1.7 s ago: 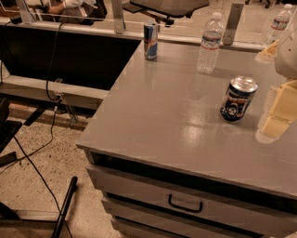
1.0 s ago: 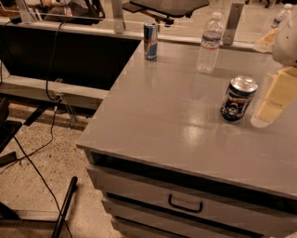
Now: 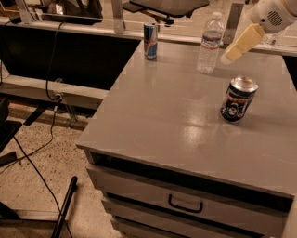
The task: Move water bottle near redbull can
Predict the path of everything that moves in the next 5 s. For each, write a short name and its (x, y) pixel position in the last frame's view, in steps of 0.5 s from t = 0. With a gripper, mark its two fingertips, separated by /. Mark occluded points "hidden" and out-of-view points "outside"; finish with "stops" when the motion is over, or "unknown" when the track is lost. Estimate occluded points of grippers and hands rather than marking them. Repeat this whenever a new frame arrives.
clear plastic water bottle: (210, 44) (210, 44) (210, 44) (210, 44) (210, 44) (210, 44) (210, 44) (210, 44) (209, 44) (209, 43) (203, 37)
robot gripper: (225, 61)/(241, 17) (218, 63)/(235, 22) (212, 65)/(229, 27) (207, 66)/(225, 30) (206, 63)/(223, 29) (204, 61)/(221, 27) (201, 59)/(217, 27) (197, 56)/(213, 27) (198, 50)/(210, 32) (201, 44)/(208, 35) (195, 37)/(202, 29)

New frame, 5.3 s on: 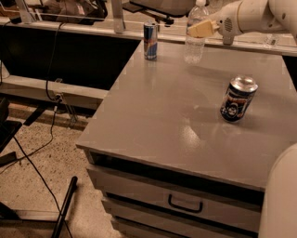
clear plastic water bottle: (196, 32) (186, 33) (177, 36) (172, 38) (169, 38) stops
robot gripper: (188, 32)/(196, 24) (178, 33)/(186, 25) (170, 36)/(177, 27) (165, 38)/(172, 29) (162, 38)/(169, 30) (160, 38)/(167, 29) (160, 39)/(167, 30) (158, 40)/(167, 30) (157, 41)/(167, 29) (163, 41)/(174, 25) (169, 40)/(181, 21)

